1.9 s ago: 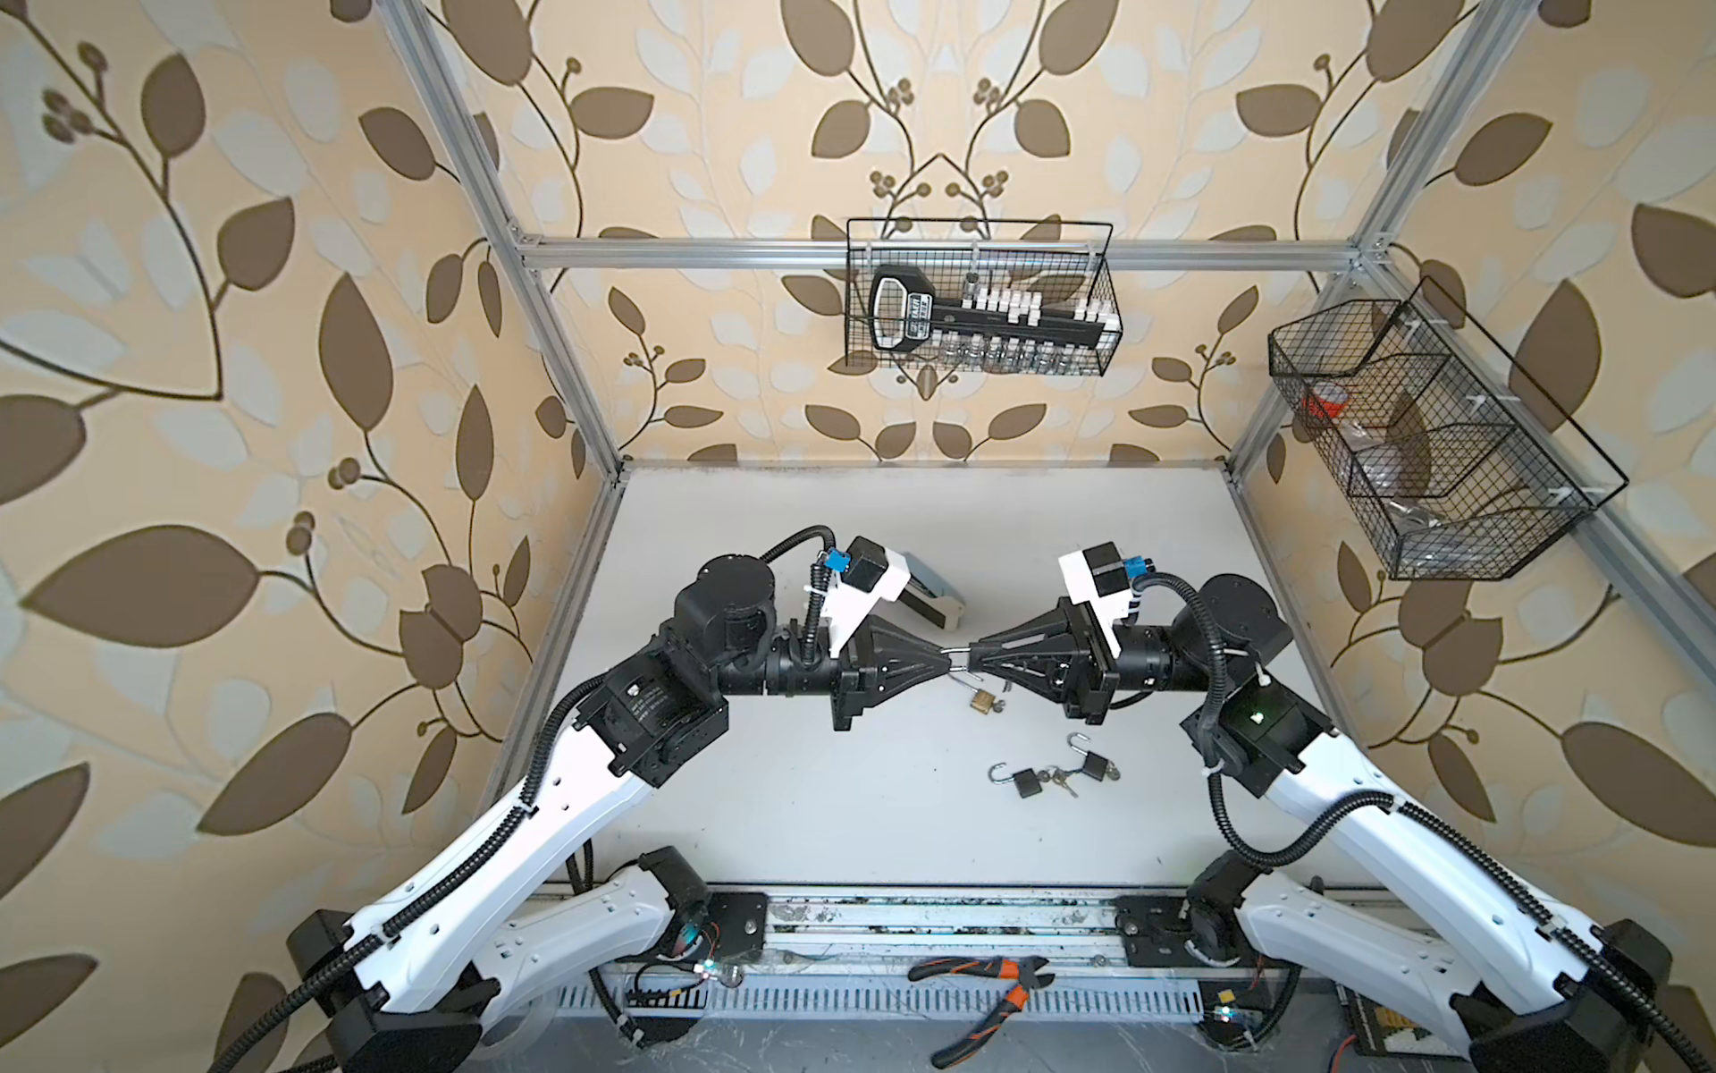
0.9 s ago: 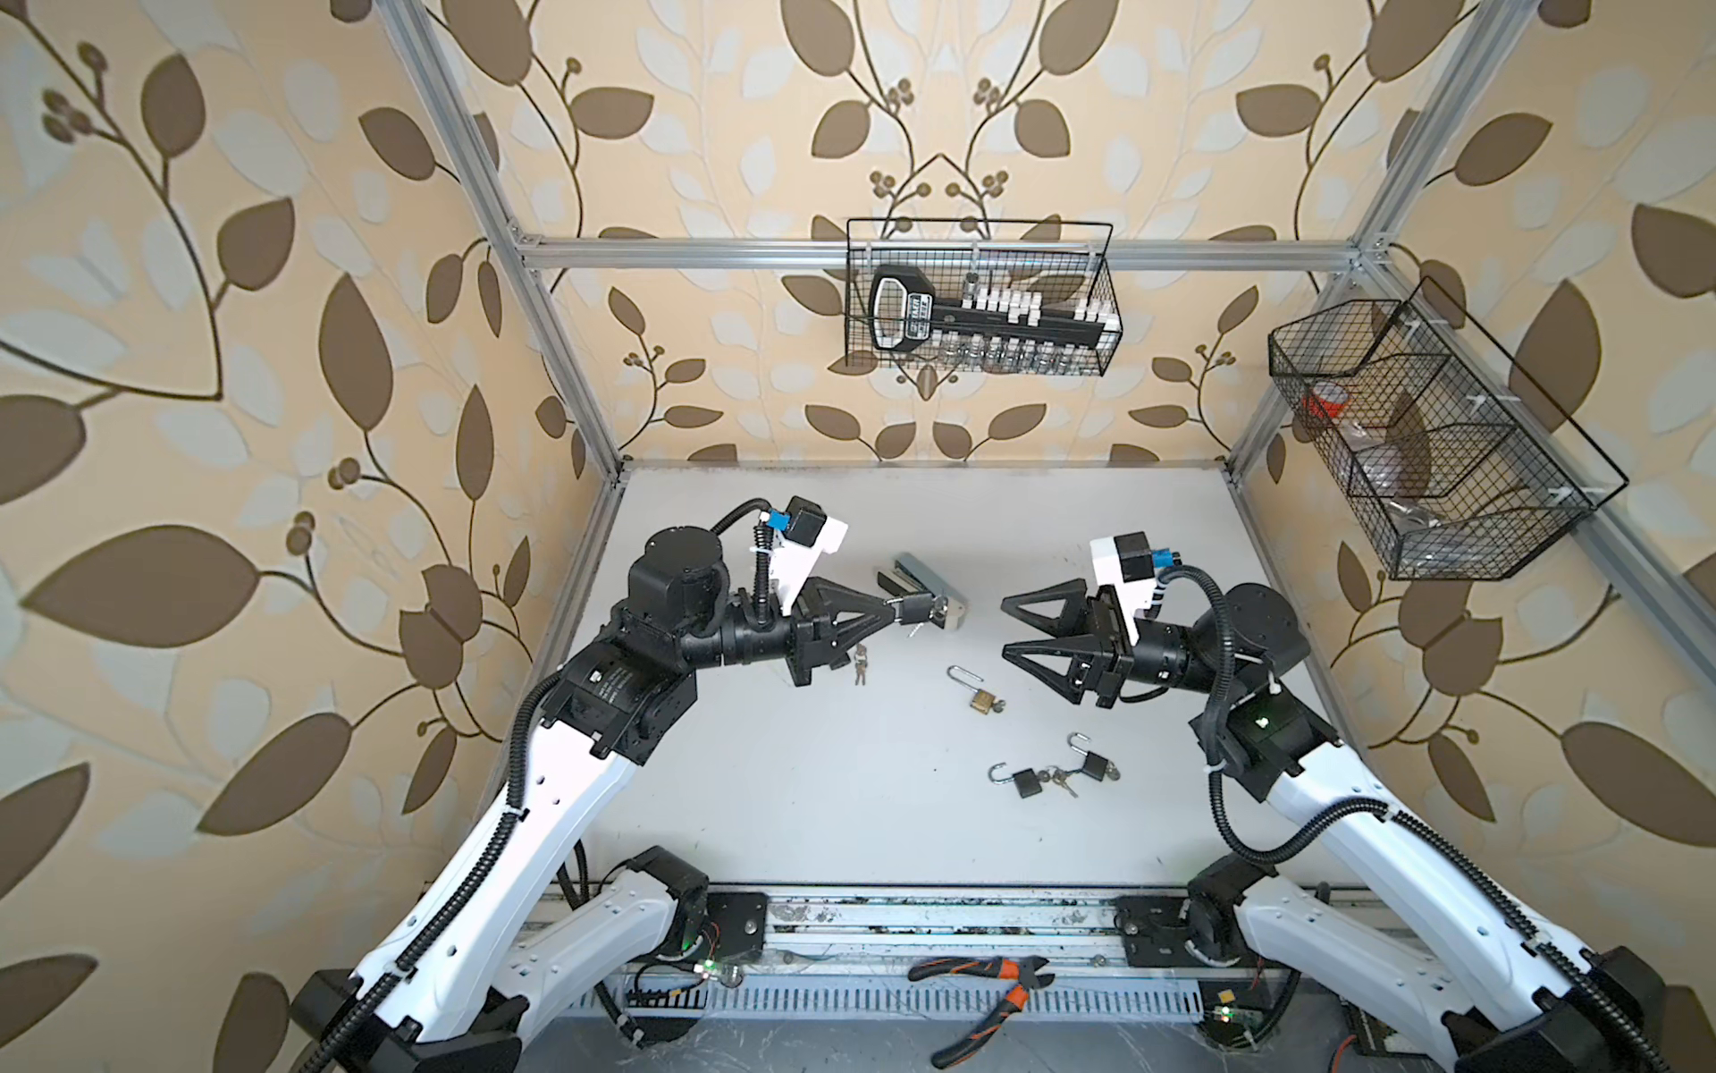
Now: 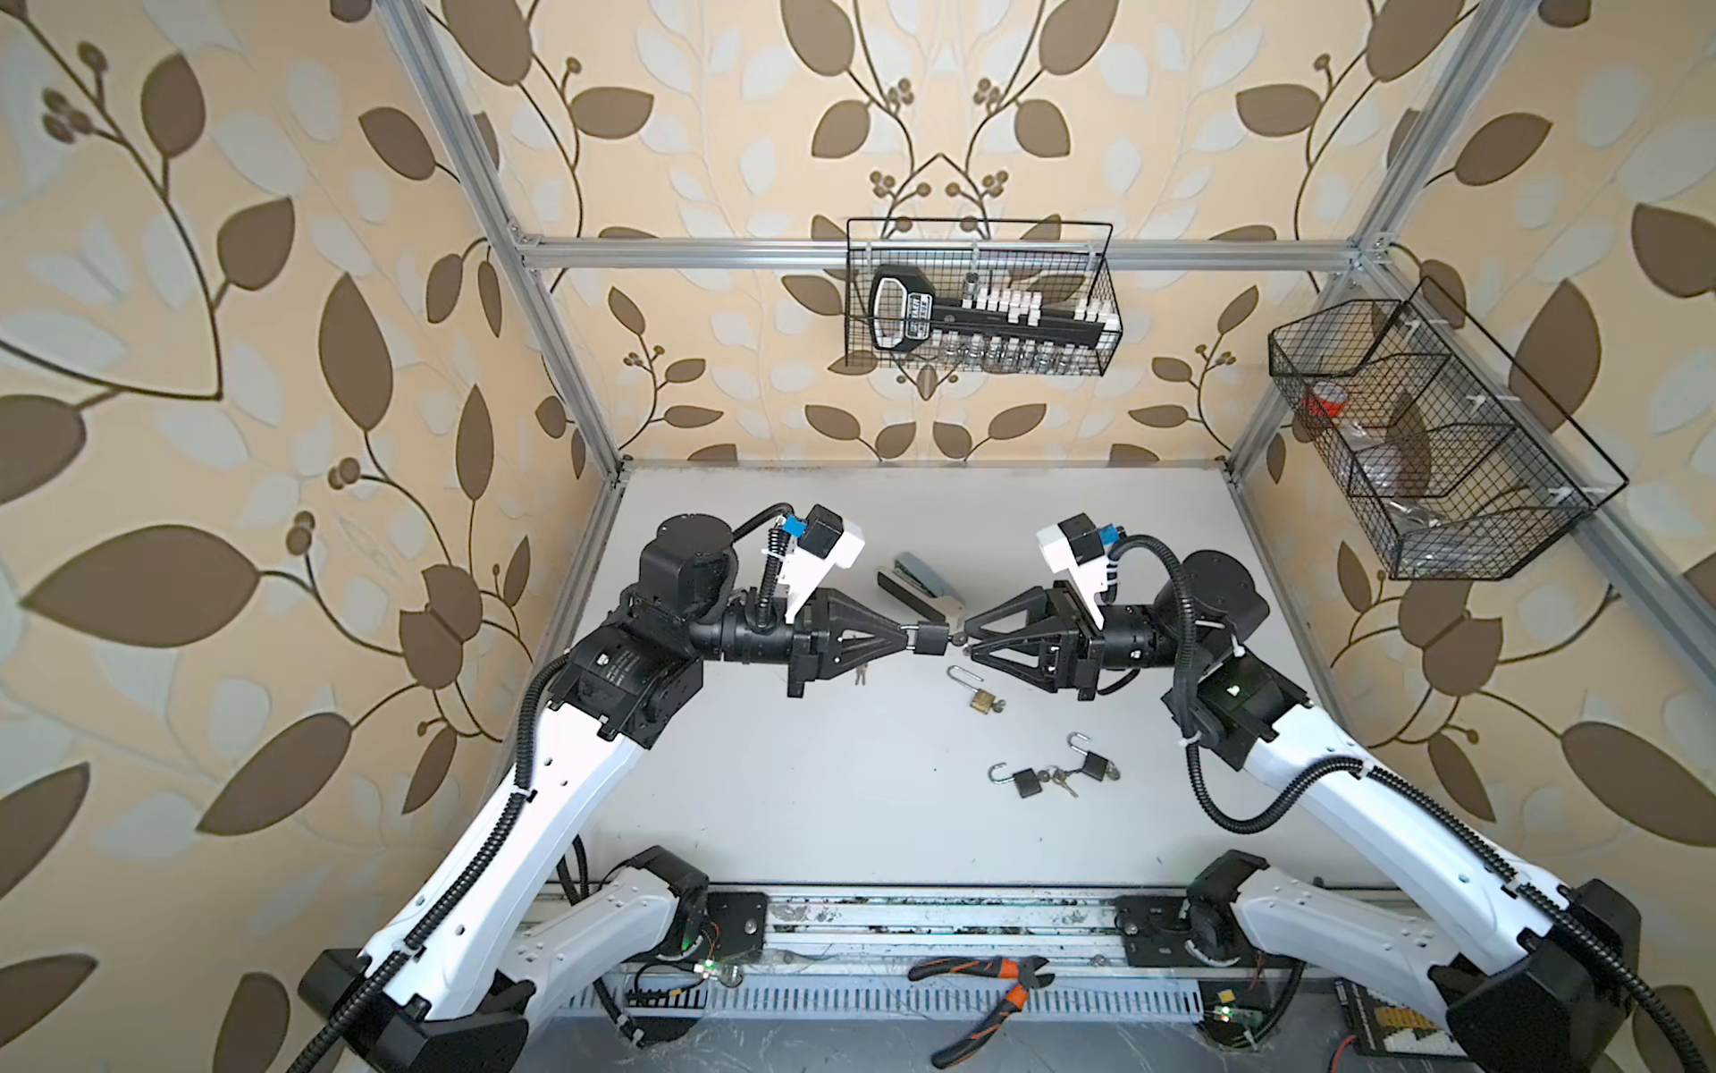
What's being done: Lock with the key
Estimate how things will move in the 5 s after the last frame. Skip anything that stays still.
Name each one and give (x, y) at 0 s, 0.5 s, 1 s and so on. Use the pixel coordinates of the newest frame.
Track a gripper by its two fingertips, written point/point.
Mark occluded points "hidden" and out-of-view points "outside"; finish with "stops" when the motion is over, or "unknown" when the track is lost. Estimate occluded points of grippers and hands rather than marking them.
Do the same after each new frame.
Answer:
black padlock: (925, 638) (927, 642) (926, 644) (895, 633) (825, 630) (810, 618) (797, 670) (779, 684) stops
silver keys on a ring: (960, 646) (958, 653) (957, 657) (1000, 634) (972, 645) (960, 643) (977, 620) (964, 631) stops
robot's left gripper: (905, 637)/(906, 639) (905, 637)/(906, 640) (905, 641)/(905, 643) (883, 632)/(884, 634) (807, 631)/(810, 632) (792, 605)/(794, 606) (795, 674)/(796, 676) (771, 672)/(772, 673) (776, 686)/(777, 687) (767, 669)/(776, 675) (748, 597)/(781, 616)
robot's right gripper: (973, 649)/(966, 629) (964, 646)/(960, 634) (959, 640)/(959, 640) (1021, 619)/(1021, 619) (986, 626)/(986, 625) (960, 630)/(961, 630) (979, 603)/(979, 602) (968, 618)/(969, 618) (963, 624)/(964, 623) (964, 623)/(964, 623) (979, 623)/(980, 622)

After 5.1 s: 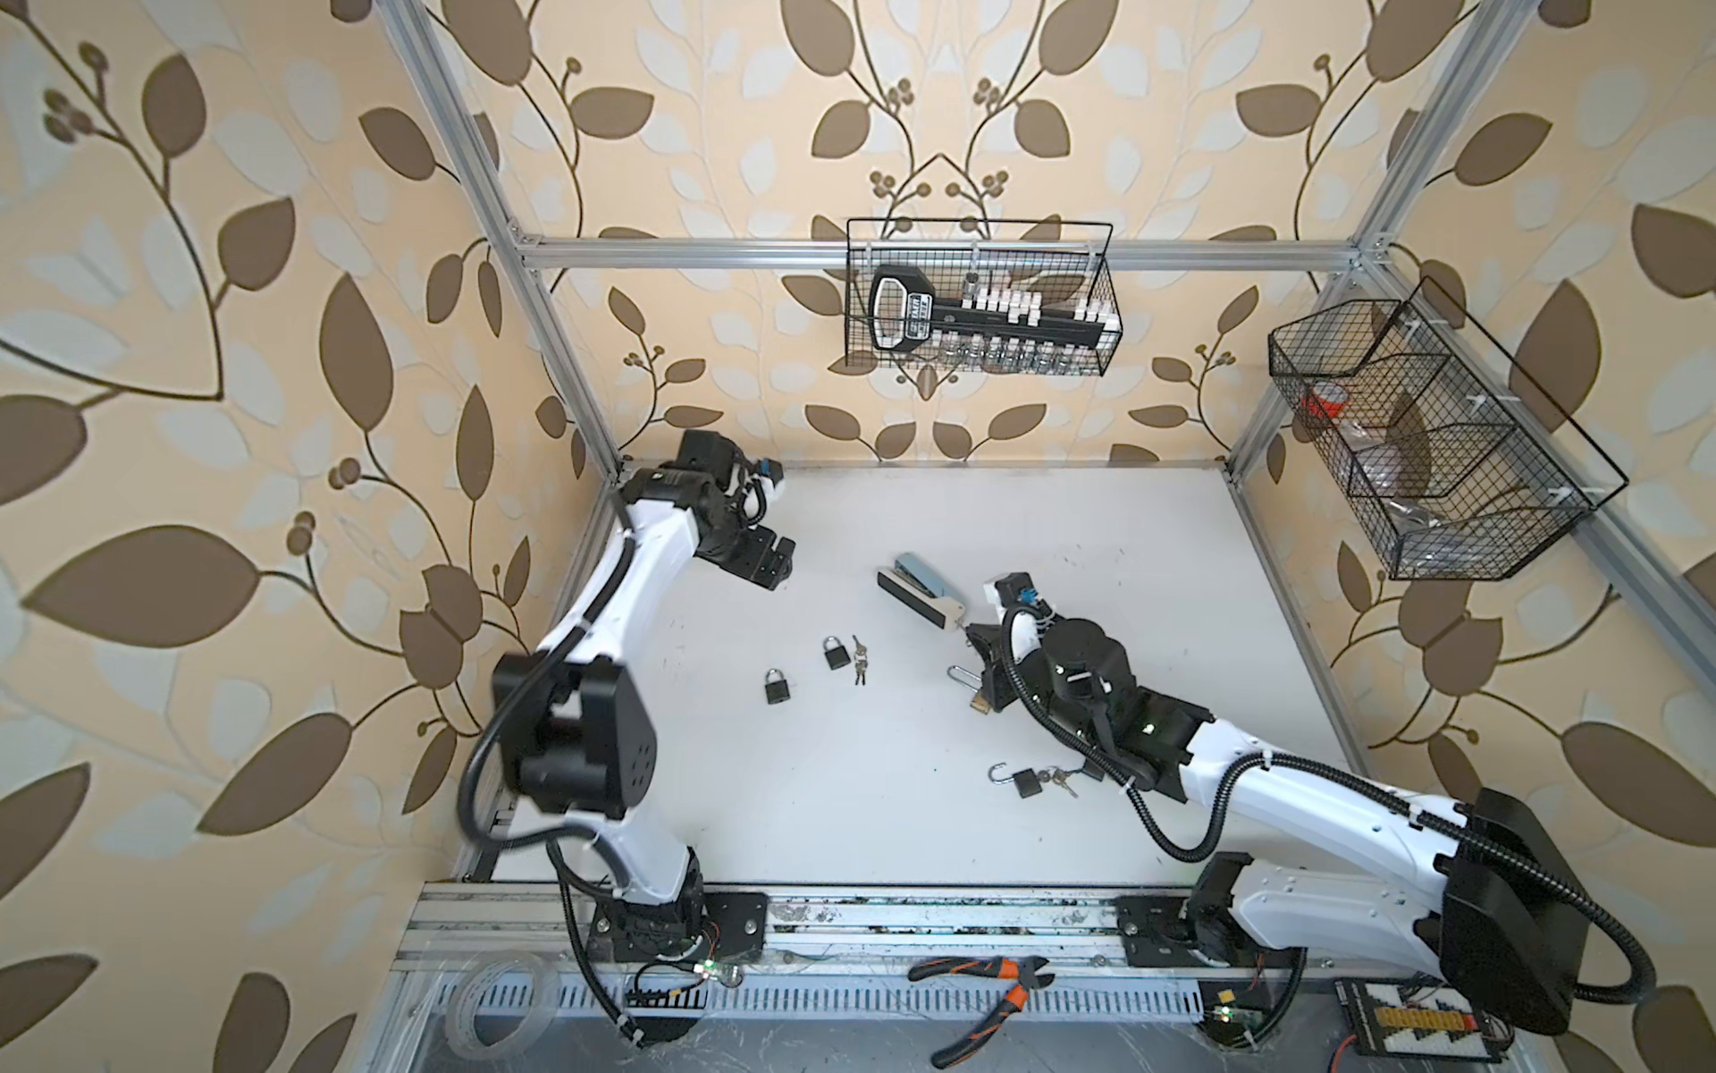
silver keys on a ring: (968, 636) (850, 722) hidden hidden hidden (802, 689) hidden hidden hidden hidden (802, 689)
robot's left gripper: (733, 550)/(788, 574) (706, 607)/(763, 578) (650, 620)/(697, 573) (649, 627)/(698, 582) (644, 639)/(697, 594) (755, 660)/(822, 645) (874, 690)/(939, 700) (850, 689)/(899, 681) (837, 671)/(881, 652) (841, 656)/(882, 635) (837, 655)/(876, 633)
robot's right gripper: (970, 630)/(971, 630) (852, 723)/(853, 722) (801, 687)/(802, 687) (802, 680)/(803, 679) (791, 681)/(817, 668) (875, 685)/(935, 658) (1013, 681)/(1070, 682) (993, 703)/(1028, 690) (970, 703)/(1004, 671) (968, 716)/(994, 681) (972, 718)/(992, 687)

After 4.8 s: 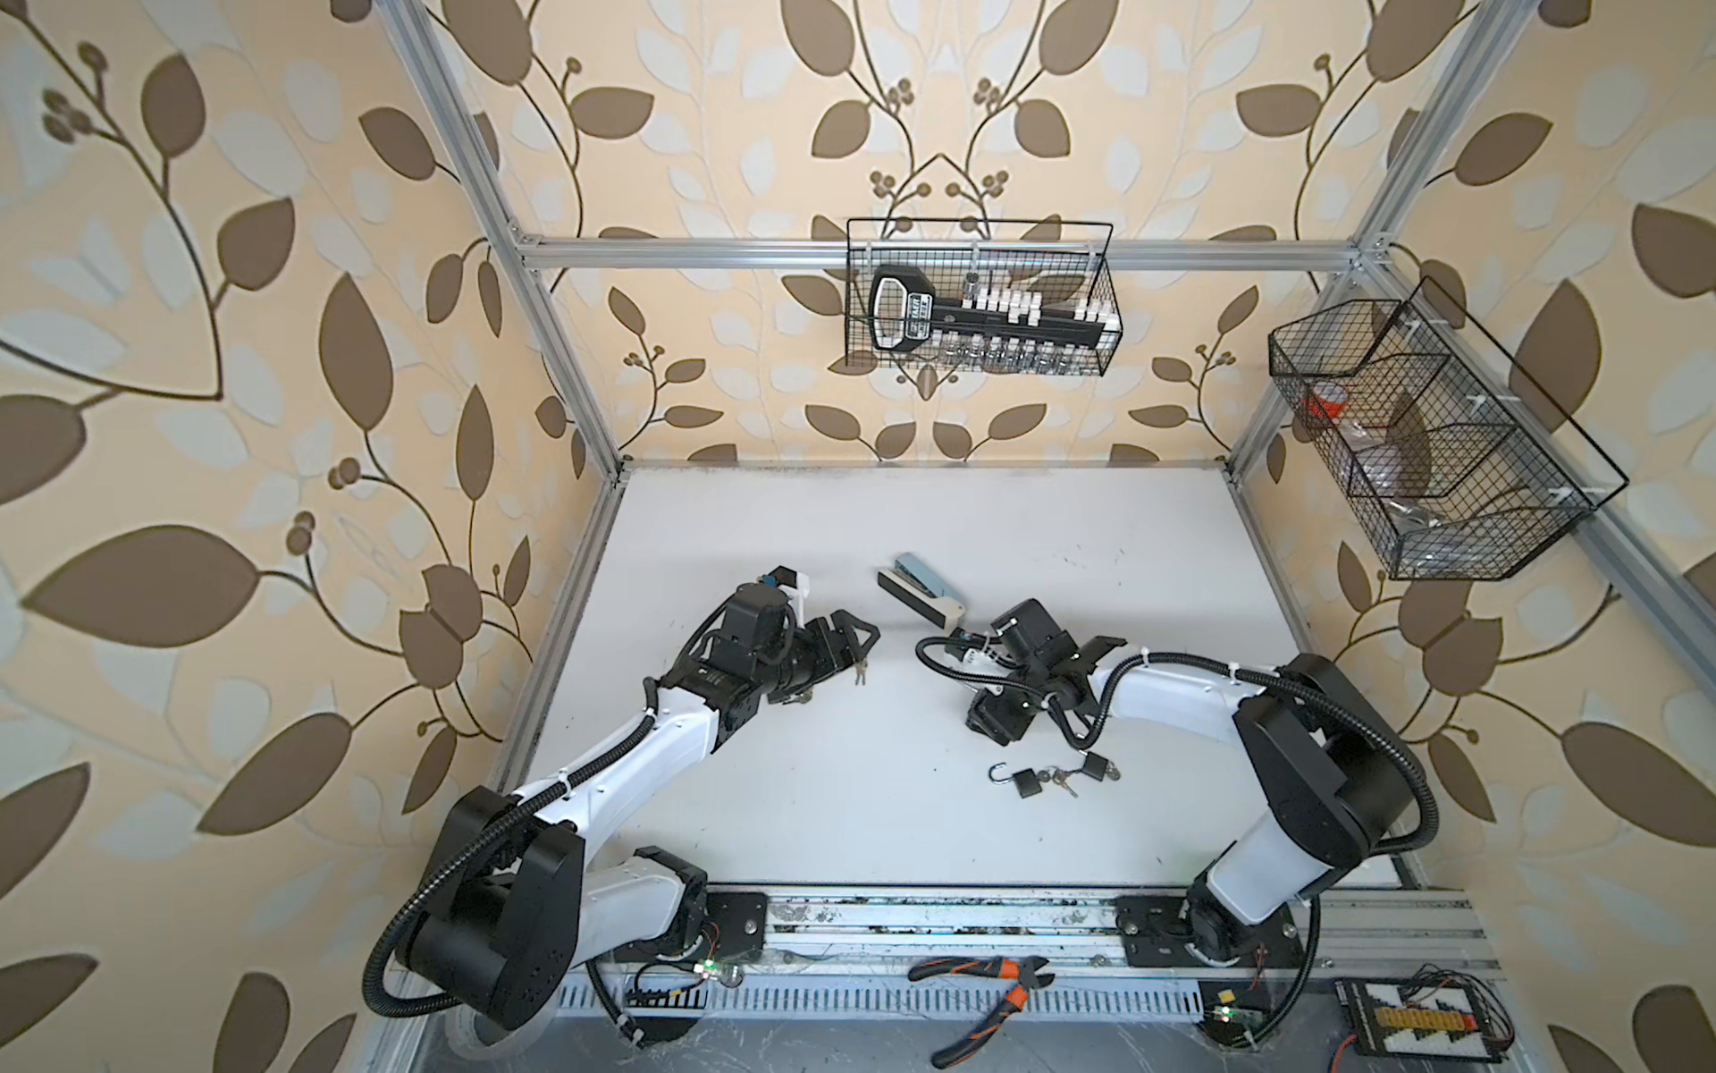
brass long-shackle padlock: (976, 692) (976, 692) (972, 681) (963, 637) (941, 634) (932, 652) (933, 655) (933, 654) (935, 617) (934, 577) (934, 540)
robot's left gripper: (836, 654)/(876, 632) (834, 656)/(874, 635) (812, 620)/(864, 604) (817, 548)/(875, 570) (849, 556)/(888, 621) (884, 593)/(896, 667) (903, 629)/(905, 664) (906, 638)/(907, 658) (908, 645)/(908, 648) (908, 563)/(909, 564) (899, 531)/(900, 532)
robot's right gripper: (971, 724)/(994, 690) (976, 714)/(990, 692) (975, 707)/(984, 694) (956, 616)/(968, 604) (935, 648)/(940, 630) (952, 670)/(953, 649) (946, 678)/(947, 657) (943, 676)/(944, 655) (943, 675)/(943, 654) (974, 603)/(999, 552) (979, 559)/(982, 512)

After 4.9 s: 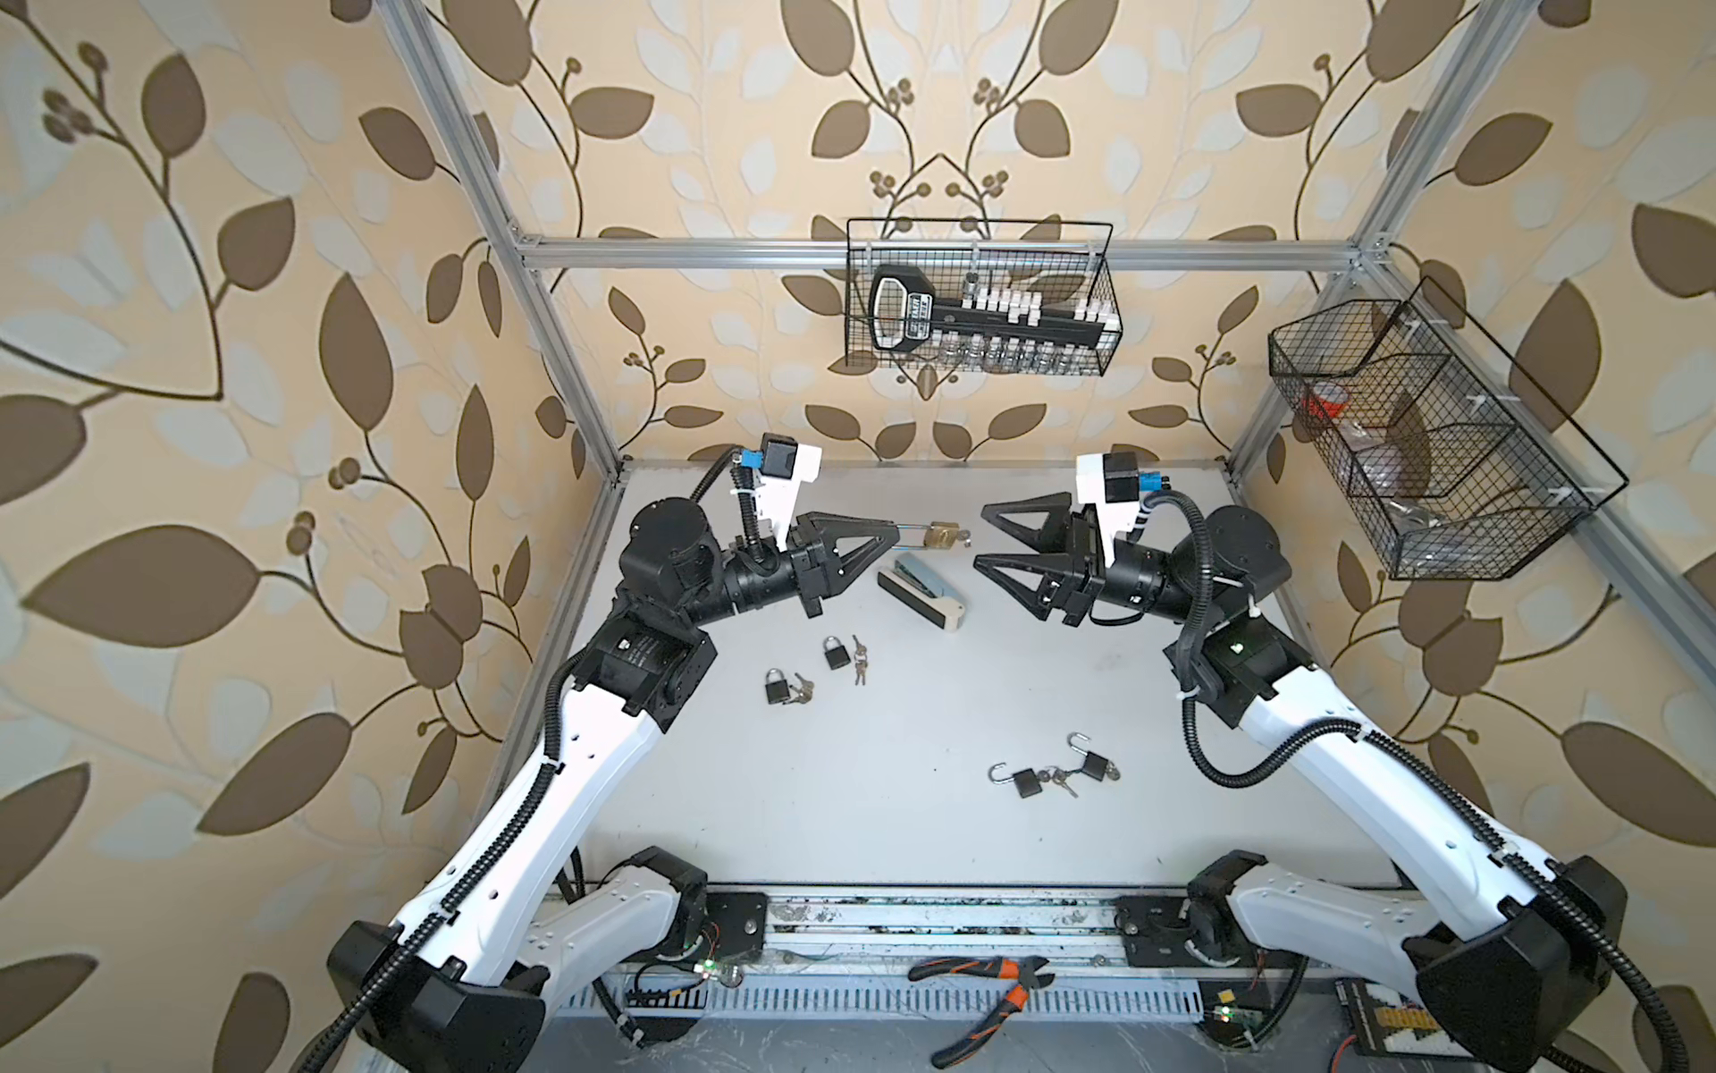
brass long-shackle padlock: (928, 534) (960, 566) (957, 569) (954, 571) (948, 583) (944, 585) (946, 587) (950, 595) (952, 599) stops
robot's left gripper: (896, 531)/(897, 532) (921, 556)/(921, 557) (921, 562)/(922, 564) (919, 563)/(919, 565) (910, 578)/(911, 580) (917, 581)/(918, 584) (921, 571)/(922, 574) (925, 585)/(925, 587) (922, 578)/(933, 615) (920, 587)/(927, 616) (927, 602)/(927, 605)
robot's right gripper: (978, 557)/(984, 513) (980, 574)/(978, 527) (977, 578)/(974, 551) (972, 581)/(970, 573) (969, 598)/(967, 589) (961, 599)/(959, 591) (955, 599)/(952, 589) (964, 611)/(963, 602) (973, 616)/(971, 606) stops

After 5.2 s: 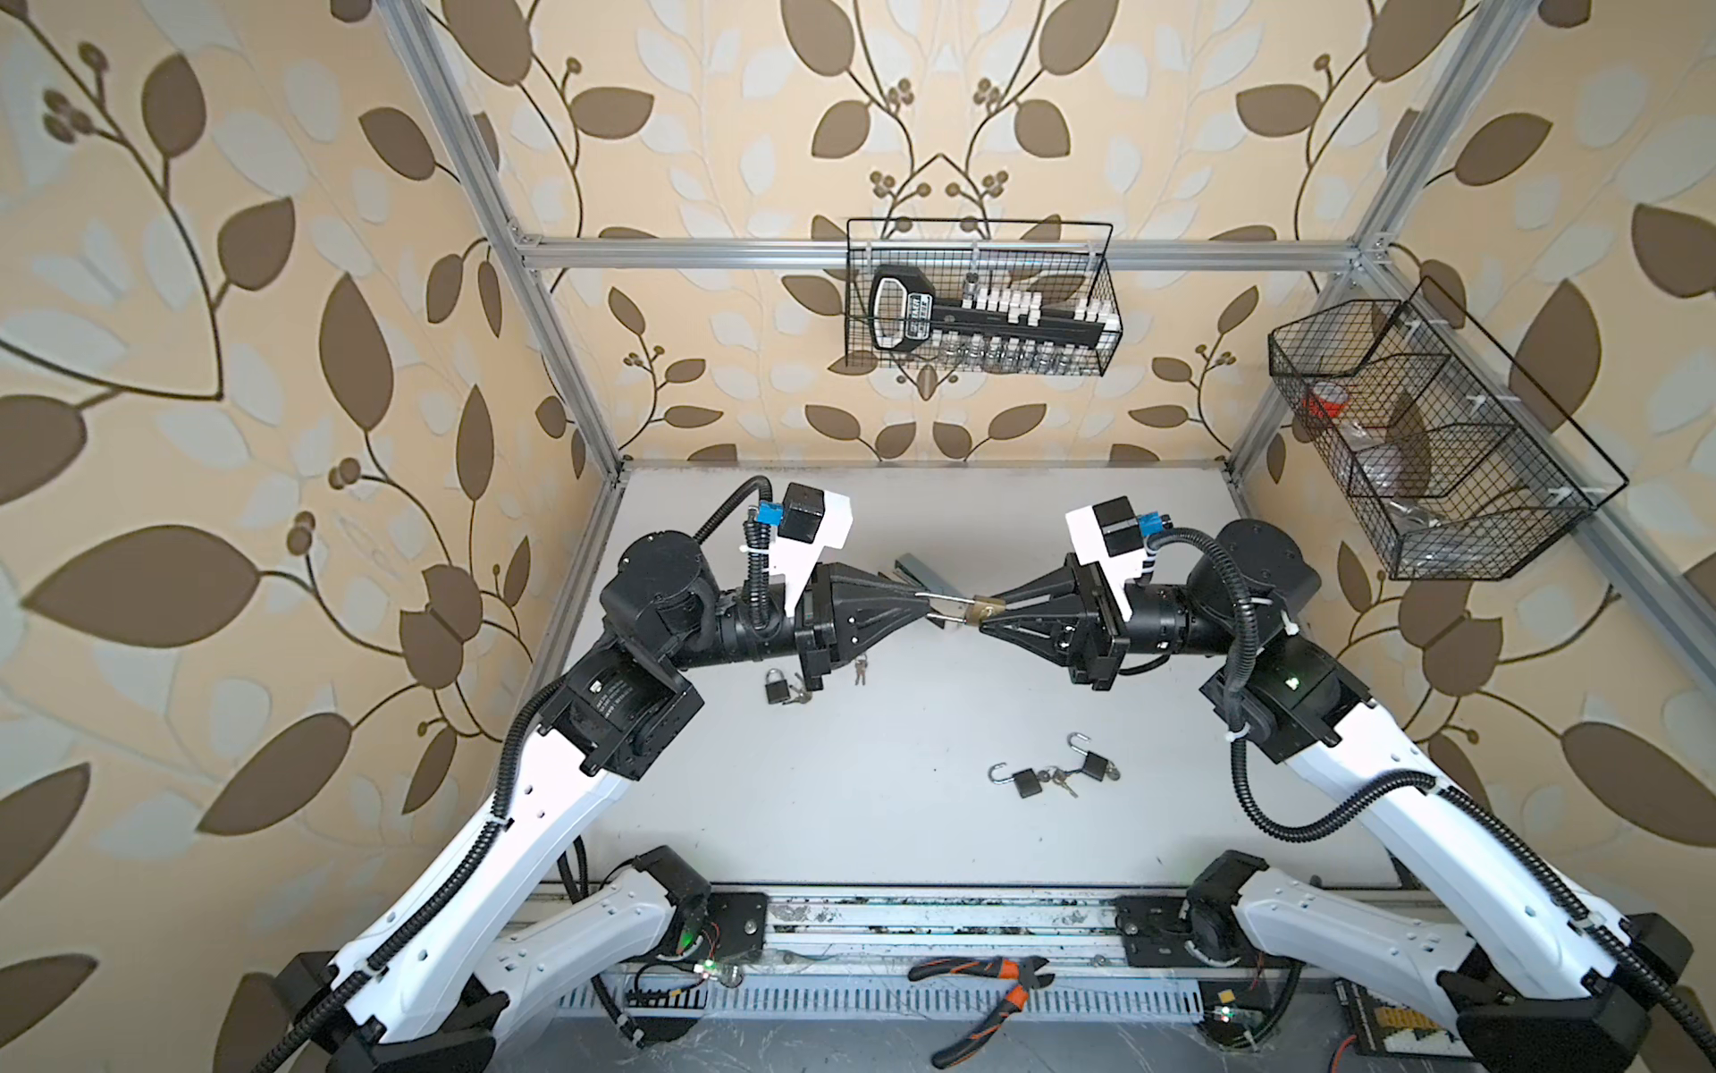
brass long-shackle padlock: (960, 606) (960, 593) (951, 575) (943, 578) (950, 592) (947, 593) (941, 590) (944, 590) (952, 594) (958, 591) (955, 568)
robot's left gripper: (931, 601)/(931, 604) (933, 581)/(933, 583) (930, 575)/(944, 622) (866, 545)/(894, 579) (876, 560)/(895, 601) (894, 570)/(901, 598) (908, 589)/(910, 598) (916, 598)/(916, 600) (930, 587)/(931, 589) (931, 584)/(931, 586) (925, 572)/(932, 598)
robot's right gripper: (981, 619)/(979, 610) (976, 600)/(974, 590) (975, 591)/(974, 583) (966, 595)/(968, 588) (974, 606)/(973, 600) (965, 609)/(963, 602) (963, 604)/(961, 598) (962, 603)/(960, 597) (956, 612)/(954, 605) (974, 600)/(973, 593) (969, 585)/(968, 579)

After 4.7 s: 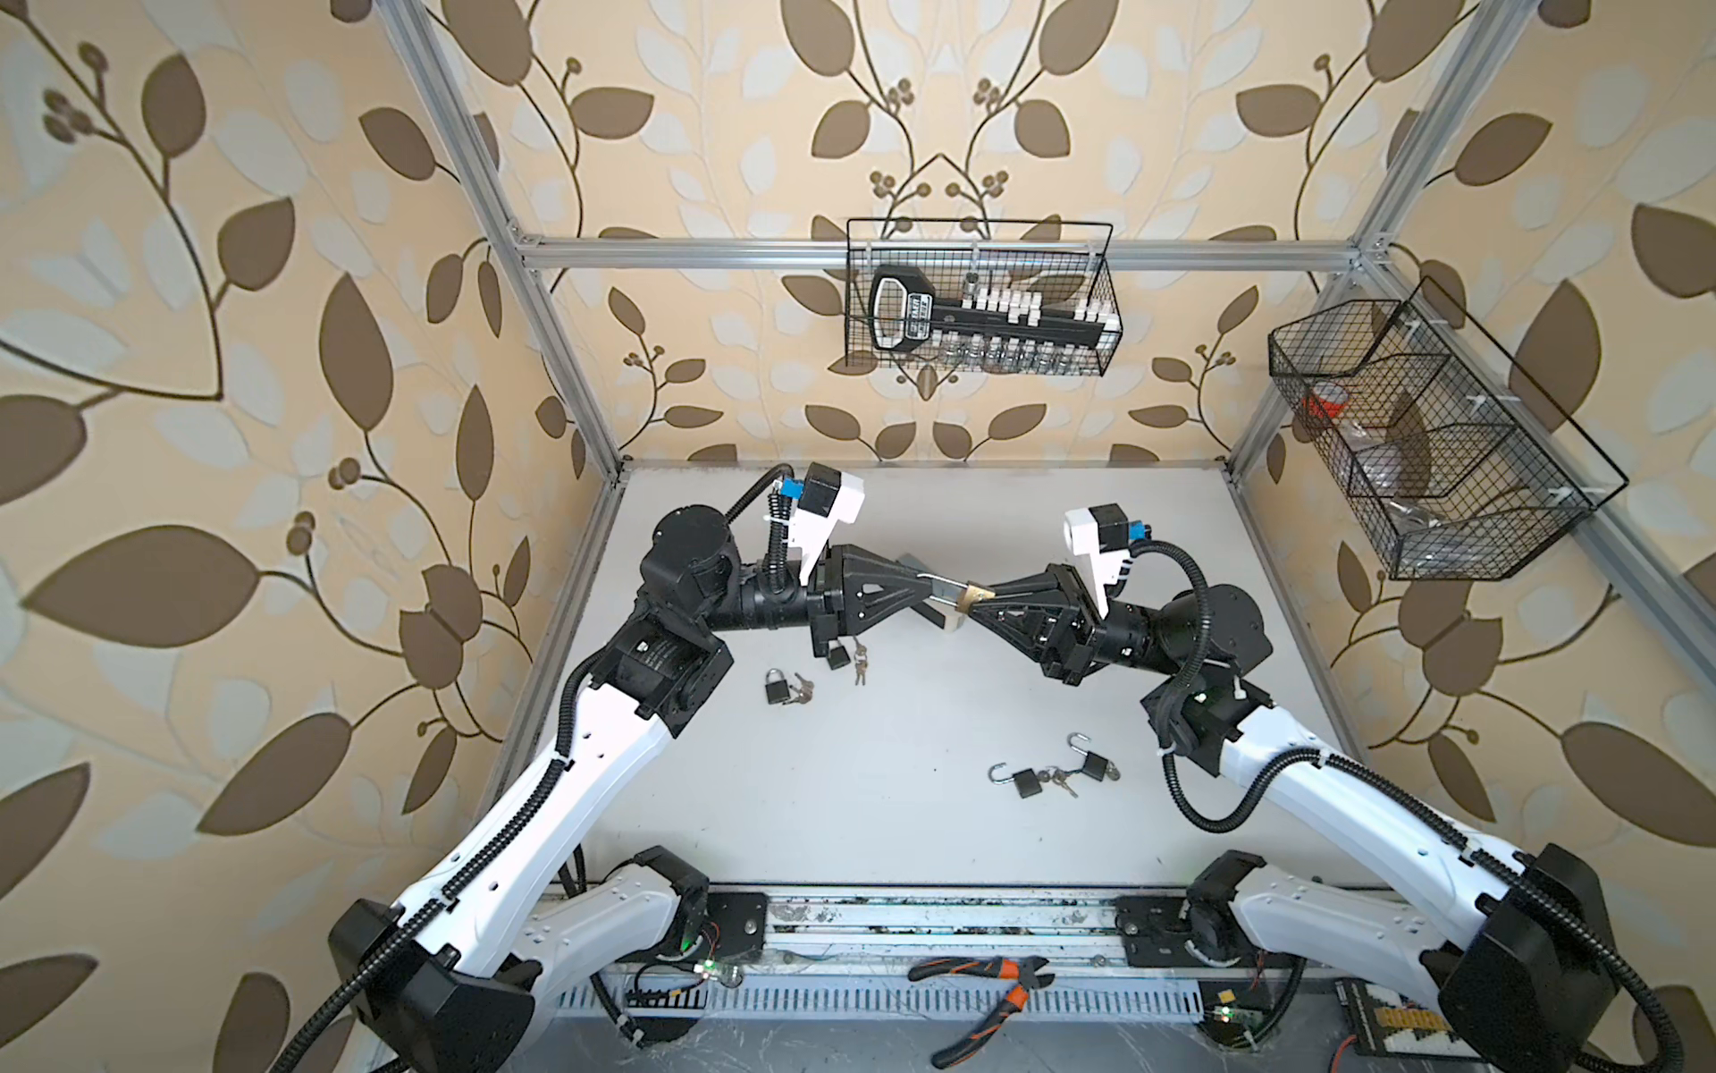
robot's left gripper: (931, 586)/(932, 587) (906, 554)/(923, 595) (905, 560)/(921, 603) (921, 575)/(930, 611) (926, 586)/(930, 599) (927, 587)/(928, 589) (935, 566)/(936, 568) (928, 575)/(935, 598) (916, 577)/(934, 624) (927, 598)/(931, 614) (931, 583)/(932, 585)

